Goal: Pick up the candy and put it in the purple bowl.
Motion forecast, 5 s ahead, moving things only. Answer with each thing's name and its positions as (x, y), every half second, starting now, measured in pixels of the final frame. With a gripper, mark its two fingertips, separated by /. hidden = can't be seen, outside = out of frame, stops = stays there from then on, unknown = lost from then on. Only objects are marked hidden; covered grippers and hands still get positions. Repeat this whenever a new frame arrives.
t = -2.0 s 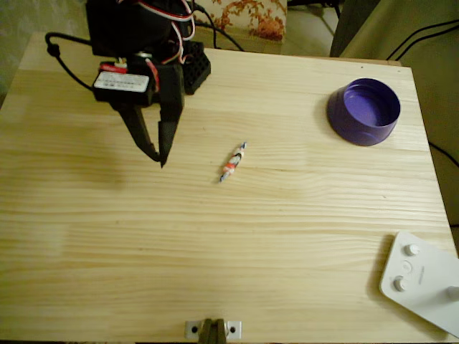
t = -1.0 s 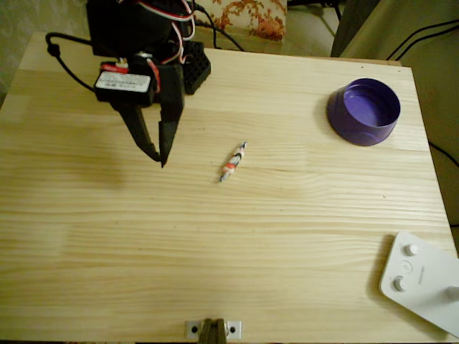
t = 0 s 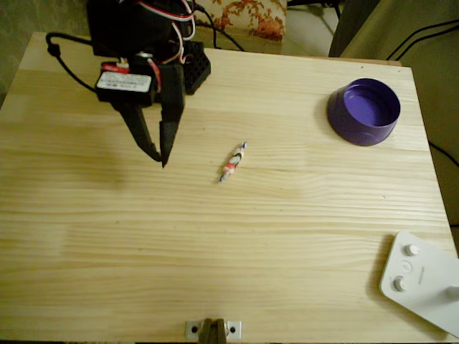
gripper: (163, 164)/(163, 164) (163, 164)/(163, 164) (163, 164)/(163, 164) (159, 164)/(159, 164) (147, 153)/(147, 153) (149, 152)/(149, 152) (167, 136)/(165, 137) (174, 130)/(174, 132) (203, 139)/(214, 162) (230, 129)/(251, 153) (222, 130)/(241, 155)

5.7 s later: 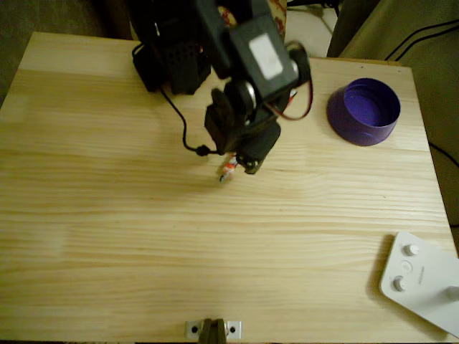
wrapped candy: (233, 162) (233, 162) (233, 162) (233, 162) (232, 162) (231, 162) (252, 144) (307, 97) (369, 48) (397, 58) (397, 75)
gripper: (224, 147)/(244, 168) (220, 152)/(239, 173) (222, 151)/(241, 171) (224, 151)/(240, 168) (225, 153)/(235, 165) (225, 153)/(231, 161) (228, 146)/(231, 155) (293, 114)/(293, 122) (365, 48)/(368, 56) (393, 63)/(395, 71) (390, 75)/(392, 82)

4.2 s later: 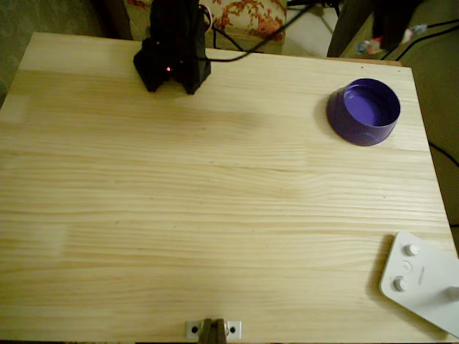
wrapped candy: (392, 39) (401, 70) (395, 77) (387, 88) (377, 102) (370, 113) stops
gripper: (383, 45)/(386, 53) (394, 71)/(397, 78) (387, 81)/(389, 88) (384, 84)/(388, 94) (374, 89)/(380, 107) (357, 81)/(357, 81) (298, 91)/(298, 91) (164, 149)/(164, 149) (155, 157)/(155, 157) (159, 166)/(159, 166) (159, 166)/(159, 166)

